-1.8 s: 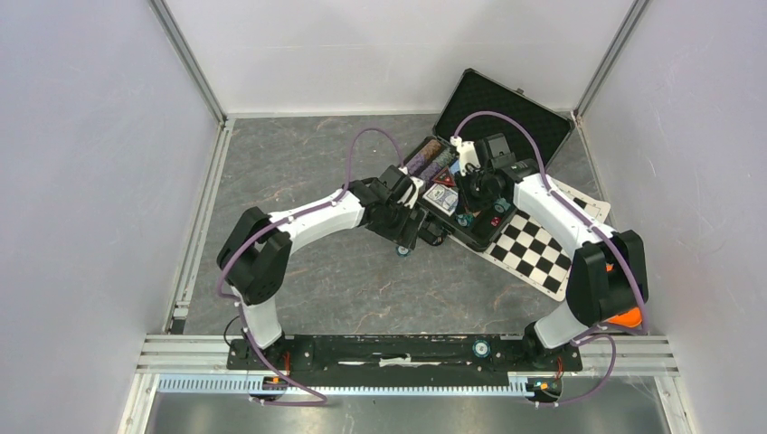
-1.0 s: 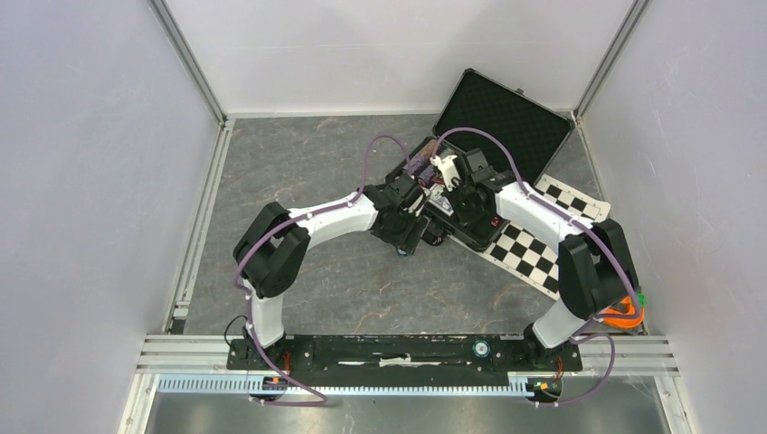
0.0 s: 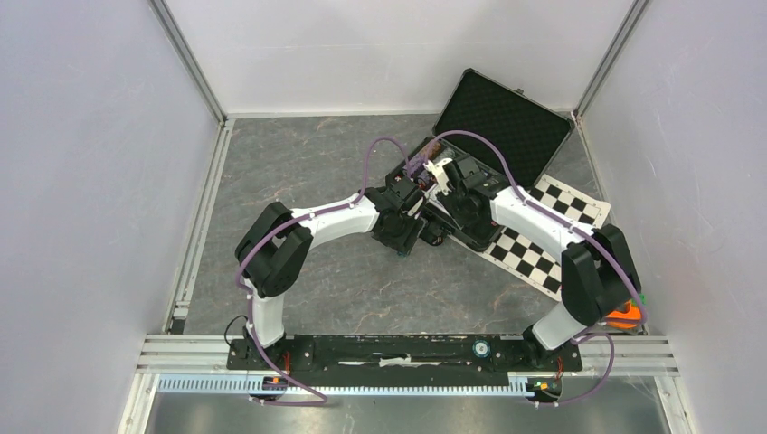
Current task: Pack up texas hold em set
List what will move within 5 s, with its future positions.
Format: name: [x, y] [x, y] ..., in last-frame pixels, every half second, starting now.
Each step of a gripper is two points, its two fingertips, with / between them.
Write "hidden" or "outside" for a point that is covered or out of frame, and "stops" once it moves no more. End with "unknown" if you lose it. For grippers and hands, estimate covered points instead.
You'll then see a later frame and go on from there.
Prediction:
robot's left gripper: [390, 245]/[408, 254] [389, 248]/[405, 257] [389, 248]/[407, 260] [396, 246]/[413, 257] [396, 246]/[412, 256] [395, 244]/[411, 254] [397, 245]/[408, 252] [400, 246]/[411, 252] [413, 242]/[422, 249] [424, 239]/[432, 247] [424, 240]/[433, 247]
robot's right gripper: [459, 221]/[466, 216] [457, 214]/[465, 209] [456, 216]/[464, 212] [477, 204]/[489, 201] [487, 204]/[500, 202] [485, 205]/[497, 203] [483, 206]/[495, 205] [456, 230]/[465, 230] [439, 233]/[447, 235] [429, 229]/[437, 235] [429, 238]/[434, 242]

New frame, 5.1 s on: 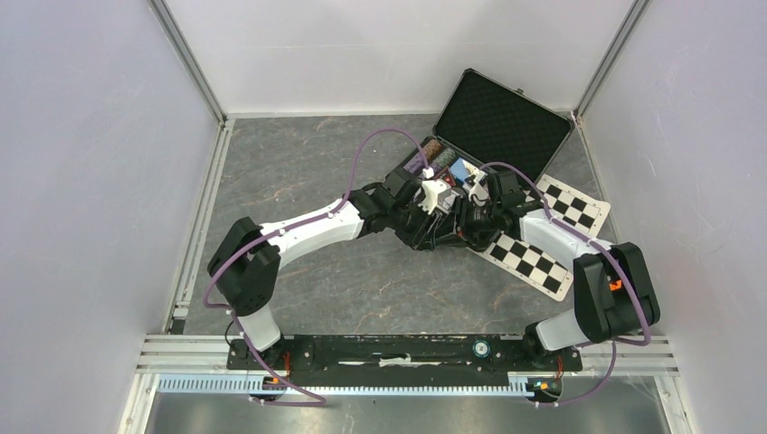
teal poker chip: hidden [442, 218] [452, 217] [461, 216] hidden hidden hidden hidden hidden hidden hidden
robot's left gripper: [424, 239]/[433, 247] [421, 231]/[439, 247] [391, 220]/[413, 228] [367, 213]/[393, 216] stops
robot's right gripper: [430, 239]/[434, 243] [433, 240]/[433, 240] [458, 212]/[458, 212] [460, 218]/[460, 218] [460, 218]/[461, 217] [463, 220]/[466, 216] [464, 224]/[470, 217] [463, 224]/[477, 212] [456, 228]/[475, 212] [453, 228]/[472, 211] [449, 221]/[469, 203]

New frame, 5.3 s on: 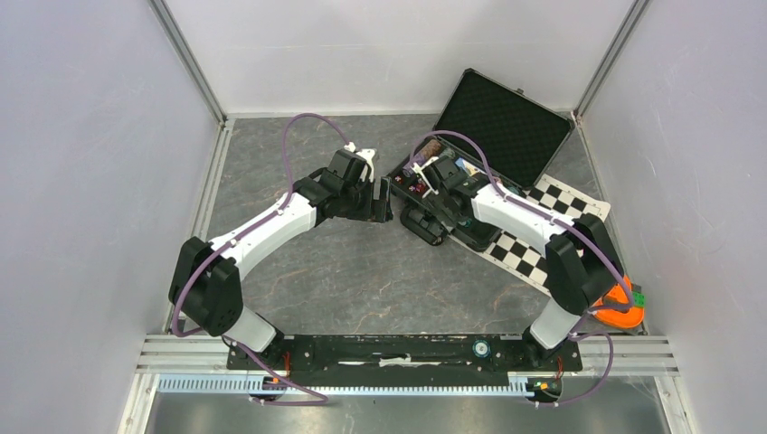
robot's right gripper: [456, 219]/[476, 201] [461, 218]/[481, 200] [457, 221]/[477, 202] [457, 213]/[461, 210] [463, 214]/[466, 212] [460, 217]/[461, 216] [459, 219]/[460, 218] [459, 214]/[461, 213] [461, 215]/[461, 215] [460, 216]/[461, 215] [452, 211]/[466, 203]

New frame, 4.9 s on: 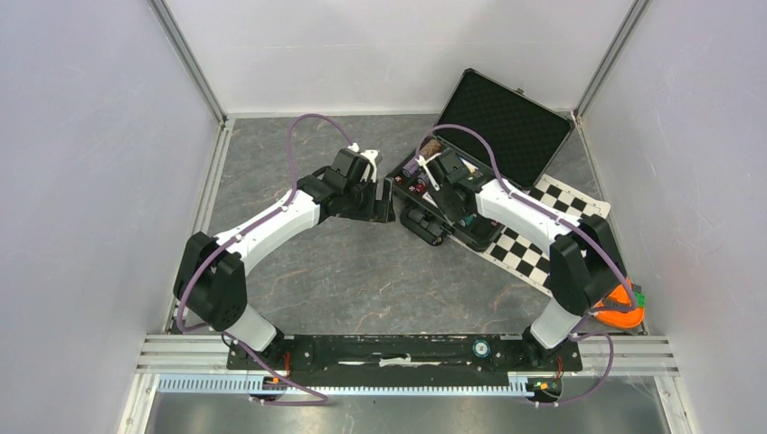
teal poker chip: [464, 221] [464, 221] [464, 221] [464, 221] [461, 221] [444, 223] [436, 224] stops
black poker case: [477, 163] [477, 163] [477, 163] [477, 163] [472, 164] [459, 171] [449, 181] [445, 186] [445, 185] [449, 177] [448, 177]
checkered chess mat: [532, 227] [532, 227] [532, 227] [532, 227] [530, 228] [514, 240] [508, 245] [508, 245] [506, 246] stops
robot's left gripper: [366, 215]/[394, 219] [362, 219]/[391, 221] [345, 227]/[375, 229] [342, 227]/[372, 229] [342, 227]/[372, 229] [346, 227]/[375, 229] [348, 229]/[376, 230] [350, 227]/[378, 228] [350, 228]/[378, 229] [349, 229]/[378, 230] [347, 234]/[376, 235]
robot's right gripper: [455, 217]/[464, 211] [480, 174]/[512, 174] [543, 128]/[571, 144] [558, 117]/[582, 135] [537, 123]/[556, 140] [508, 158]/[534, 166] [481, 185]/[513, 180] [465, 217]/[493, 197] [459, 213]/[487, 195] [487, 180]/[517, 178] [479, 184]/[505, 177]

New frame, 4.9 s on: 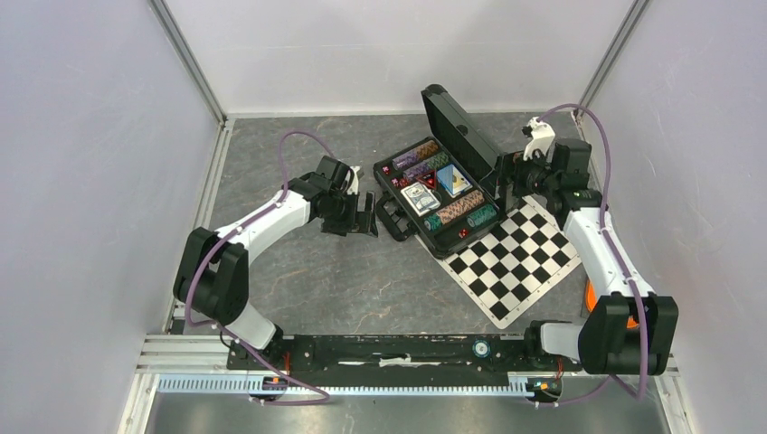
black poker case: [448, 177] [447, 177] [441, 189] stops
robot's left gripper: [347, 233]/[376, 234] [347, 235]/[375, 236] [348, 236]/[376, 237] [348, 235]/[376, 235] [372, 214]/[393, 206] [383, 208]/[400, 200] [344, 215]/[361, 203] [319, 223]/[338, 209] [319, 229]/[338, 215] [326, 234]/[341, 221] [367, 228]/[370, 224]
robot's right gripper: [479, 183]/[506, 177] [479, 186]/[505, 177] [477, 177]/[504, 168] [438, 203]/[461, 197] [428, 199]/[434, 198] [430, 198]/[433, 197] [393, 212]/[405, 207] [366, 224]/[389, 213] [364, 225]/[386, 216] [371, 215]/[380, 213] [372, 212]/[381, 211]

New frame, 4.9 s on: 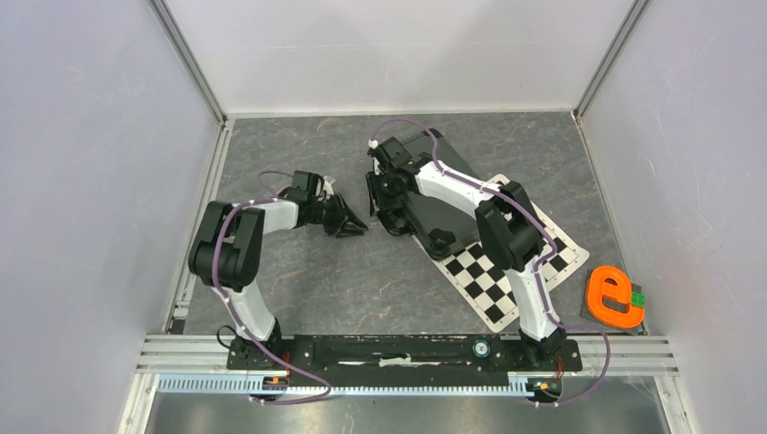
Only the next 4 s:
robot's left gripper: [363, 232]/[366, 228] [380, 221]/[383, 217] [378, 219]/[384, 210] [381, 215]/[387, 204] [393, 207]/[397, 192] [401, 194]/[402, 185] [399, 190]/[399, 186] [389, 197]/[389, 191] [399, 217]/[401, 198]
robot's right gripper: [372, 213]/[381, 211] [371, 209]/[380, 209] [372, 202]/[380, 202] [372, 196]/[380, 197] [376, 184]/[384, 186] [381, 174]/[388, 177] stops

